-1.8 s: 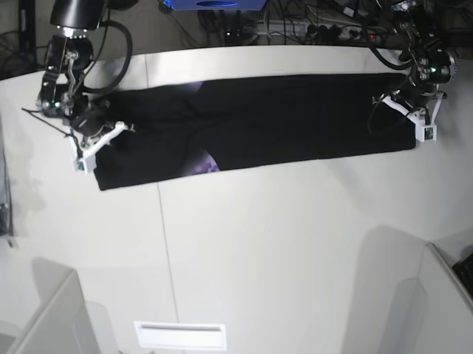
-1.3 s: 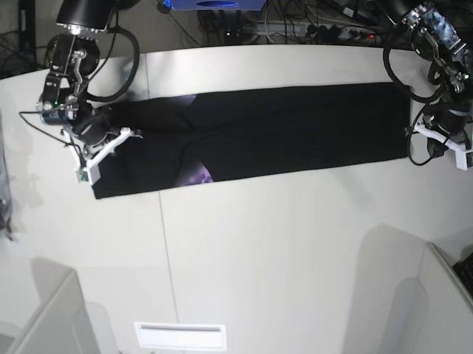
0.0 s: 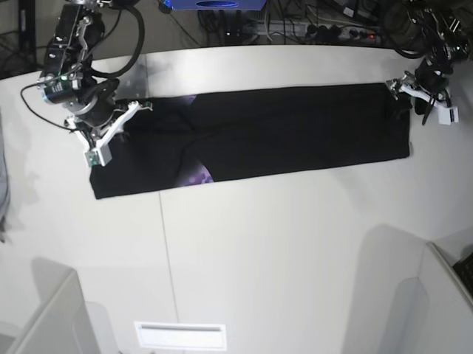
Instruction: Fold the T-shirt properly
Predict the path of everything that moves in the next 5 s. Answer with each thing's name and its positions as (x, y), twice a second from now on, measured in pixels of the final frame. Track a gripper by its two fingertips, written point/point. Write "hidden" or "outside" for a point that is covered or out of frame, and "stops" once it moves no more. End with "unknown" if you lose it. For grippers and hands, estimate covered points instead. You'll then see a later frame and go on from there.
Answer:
black printed T-shirt: (248, 136) (256, 135) (264, 133) (267, 133) (261, 133) (242, 135) (231, 136) (226, 136) stops
robot's left gripper: (416, 112)/(388, 120) (401, 111)/(398, 112) (406, 114)/(404, 115) (424, 119)/(422, 119) (384, 127)/(381, 127) (324, 133)/(322, 133) (283, 134)/(281, 134) (260, 133)/(258, 132) (260, 135)/(258, 134) (261, 132)/(258, 131) (266, 146)/(235, 138)
robot's right gripper: (130, 144)/(130, 144) (131, 143)/(130, 143) (138, 145)/(138, 145) (143, 145)/(143, 145) (143, 145)/(143, 145) (142, 146)/(142, 146) (138, 146)/(137, 146) stops

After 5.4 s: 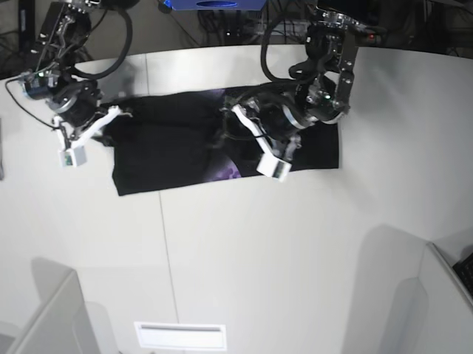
black printed T-shirt: (225, 136) (225, 136) (225, 136) (225, 136) (230, 138) (236, 140) (249, 139) (259, 136) (274, 133) (278, 132) (279, 130)
robot's left gripper: (242, 158)/(212, 146) (382, 132)/(382, 132) (403, 107)/(403, 107) (357, 119)/(357, 119) (341, 124)/(341, 124) (343, 125)/(343, 125) (331, 129)/(331, 129) (334, 141)/(334, 141) (329, 144)/(329, 144) (330, 140)/(330, 140) (338, 134)/(338, 134)
robot's right gripper: (115, 151)/(115, 151) (113, 169)/(94, 162) (123, 160)/(108, 150) (143, 154)/(128, 146) (131, 153)/(129, 152) (156, 168)/(153, 169) (197, 158)/(194, 159) (227, 154)/(223, 156) (274, 144)/(270, 146) (299, 133)/(296, 135) (308, 128)/(305, 130)

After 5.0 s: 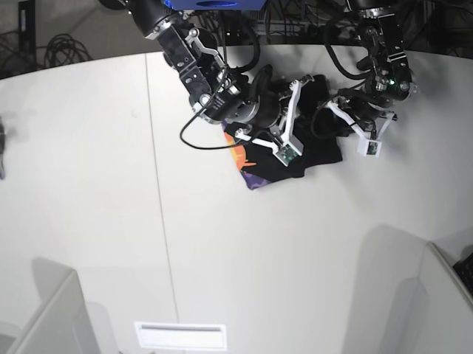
robot's left gripper: (338, 134)/(338, 134) (393, 105)/(393, 105) (407, 92)/(407, 92) (406, 88)/(406, 88) (406, 88)/(406, 88) (406, 85)/(406, 85) (406, 85)/(406, 85) (406, 82)/(406, 82) (391, 92)/(391, 92) (375, 113)/(343, 109) (344, 124)/(314, 121)
robot's right gripper: (308, 128)/(305, 130) (306, 126)/(303, 128) (321, 123)/(304, 135) (347, 119)/(331, 135) (363, 129)/(355, 138) (282, 177)/(282, 177) (303, 150)/(303, 150) (350, 142)/(350, 142) (284, 169)/(284, 169) (275, 161)/(275, 161) (254, 159)/(254, 159)

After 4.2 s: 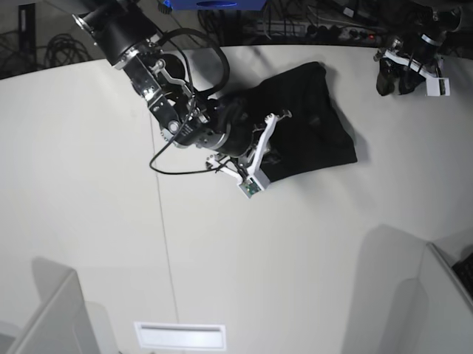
black printed T-shirt: (285, 125) (285, 125) (285, 125) (287, 124) (293, 122) (283, 129) (269, 136) (260, 136) (250, 138) (222, 131) (212, 131)
robot's left gripper: (400, 97)/(378, 97) (360, 116)/(329, 114) (334, 127)/(304, 122) (320, 120)/(318, 120) (331, 120)/(329, 120) (320, 129)/(317, 128) (297, 150)/(294, 148) (293, 158)/(292, 155) (270, 166)/(270, 163) (232, 163)/(233, 160) (218, 163)/(219, 160)
robot's right gripper: (280, 162)/(280, 163) (268, 160)/(268, 160) (224, 168)/(224, 168) (169, 164)/(169, 164) (137, 169)/(137, 169) (114, 157)/(113, 157) (90, 140)/(90, 140) (90, 127)/(90, 127) (88, 117)/(88, 117) (90, 116)/(90, 116) (101, 102)/(101, 102)

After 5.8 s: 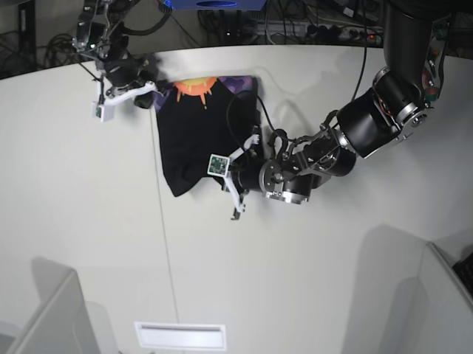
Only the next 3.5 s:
robot's left gripper: (212, 168)/(213, 163) (193, 227)/(195, 187) (217, 296)/(205, 266) (287, 215)/(287, 215) (313, 116)/(313, 116) (321, 37)/(321, 37) outside outside
robot's right gripper: (144, 109)/(143, 109) (143, 109)/(143, 109) (134, 107)/(134, 107) (113, 115)/(113, 115) (116, 74)/(116, 74) (122, 17)/(121, 17) outside outside

